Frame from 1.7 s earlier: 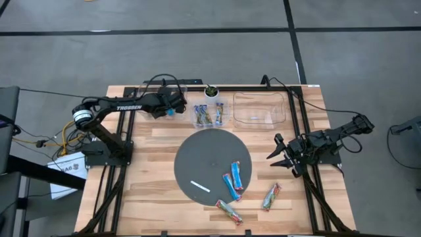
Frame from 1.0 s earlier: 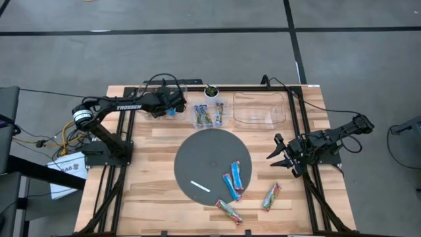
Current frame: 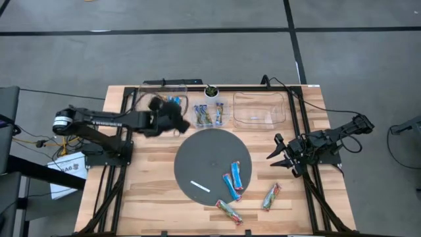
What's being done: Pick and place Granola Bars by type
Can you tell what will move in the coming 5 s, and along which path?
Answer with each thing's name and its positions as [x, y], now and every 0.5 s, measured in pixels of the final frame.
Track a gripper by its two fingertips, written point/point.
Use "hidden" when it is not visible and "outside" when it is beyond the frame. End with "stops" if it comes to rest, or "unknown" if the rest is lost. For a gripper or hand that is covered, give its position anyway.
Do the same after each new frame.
robot's left gripper: [176, 104]/[180, 107] [188, 139]/[190, 144] [197, 172]/[196, 177] [210, 191]/[207, 194] [224, 188]/[221, 191] [230, 187]/[226, 190] [225, 188]/[221, 192] [210, 171]/[207, 177] [183, 157]/[182, 163] [173, 156]/[171, 163] [168, 160]/[166, 167]

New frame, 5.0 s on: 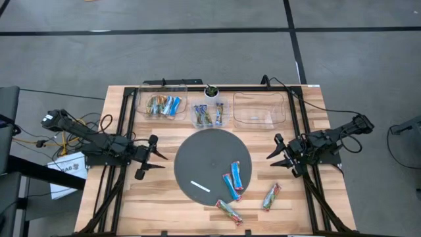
robot's left gripper: [168, 160]/[166, 167] [164, 152]/[162, 159] [164, 147]/[162, 155] stops
robot's right gripper: [270, 165]/[267, 159] [270, 165]/[267, 159] [270, 165]/[267, 159] [270, 165]/[267, 159] [270, 165]/[267, 159] [275, 155]/[271, 150] [267, 146]/[265, 141] [249, 147]/[249, 142] [238, 154]/[239, 147] [238, 158]/[238, 151] [254, 175]/[252, 169]

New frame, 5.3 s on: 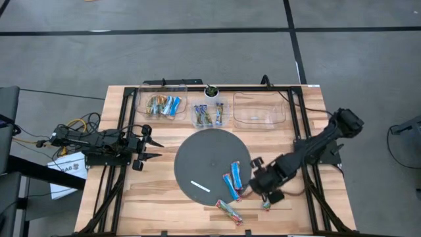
green and red granola bar: [271, 197] hidden hidden hidden hidden hidden hidden [229, 148] [228, 120] [238, 93] [248, 83]
robot's right gripper: [261, 187]/[258, 182] [274, 201]/[269, 196] [275, 201]/[268, 192] [275, 199]/[269, 191] [272, 197]/[269, 192] [263, 200]/[262, 198] [241, 176]/[240, 175] [221, 145]/[221, 143] [219, 122]/[220, 121] [231, 90]/[231, 89] [244, 78]/[244, 78]

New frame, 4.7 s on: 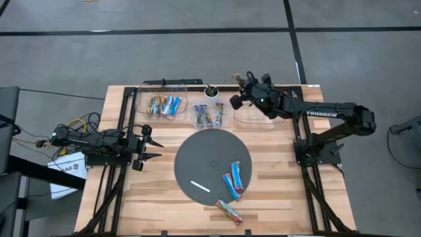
green and red granola bar: [242, 83] [252, 82] hidden hidden [245, 111] stops
robot's right gripper: [238, 81]/[239, 80] [249, 79]/[250, 79] [253, 95]/[254, 95] [242, 105]/[243, 105] [244, 108]/[245, 108] [243, 109]/[246, 108] [237, 120]/[240, 117] [230, 156]/[231, 152] [227, 176]/[228, 172] [230, 190]/[231, 187] [232, 189]/[234, 186]

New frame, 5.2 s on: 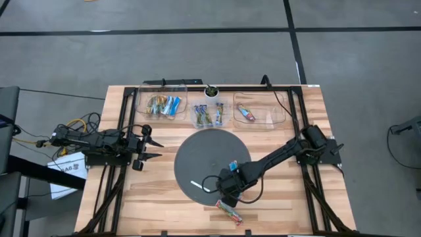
blue granola bar with red ends: [232, 187] [232, 187] hidden hidden hidden [238, 114] [257, 97] [258, 102] [260, 107] [261, 110] [261, 111]
robot's right gripper: [232, 190]/[234, 187] [230, 192]/[233, 185] [232, 188]/[233, 187] [223, 188]/[223, 188] [212, 152]/[212, 152] [235, 116]/[235, 116] [255, 99]/[255, 99] [260, 101]/[260, 101] [254, 113]/[254, 113] stops

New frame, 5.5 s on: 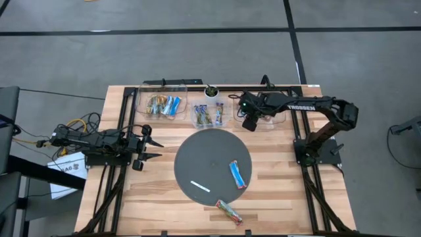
blue granola bar with red ends: [237, 174] [237, 174] [237, 174] [237, 174] [237, 174] [241, 174] [241, 175] [239, 166] hidden hidden hidden
robot's right gripper: [249, 116]/[251, 111] [242, 127]/[245, 122] [239, 154]/[242, 149] [236, 171]/[239, 168] [234, 175]/[239, 170] [231, 179]/[237, 173] [234, 177]/[236, 175] [229, 171]/[230, 170] [226, 137]/[227, 136] [233, 113]/[233, 113] [250, 98]/[250, 98]

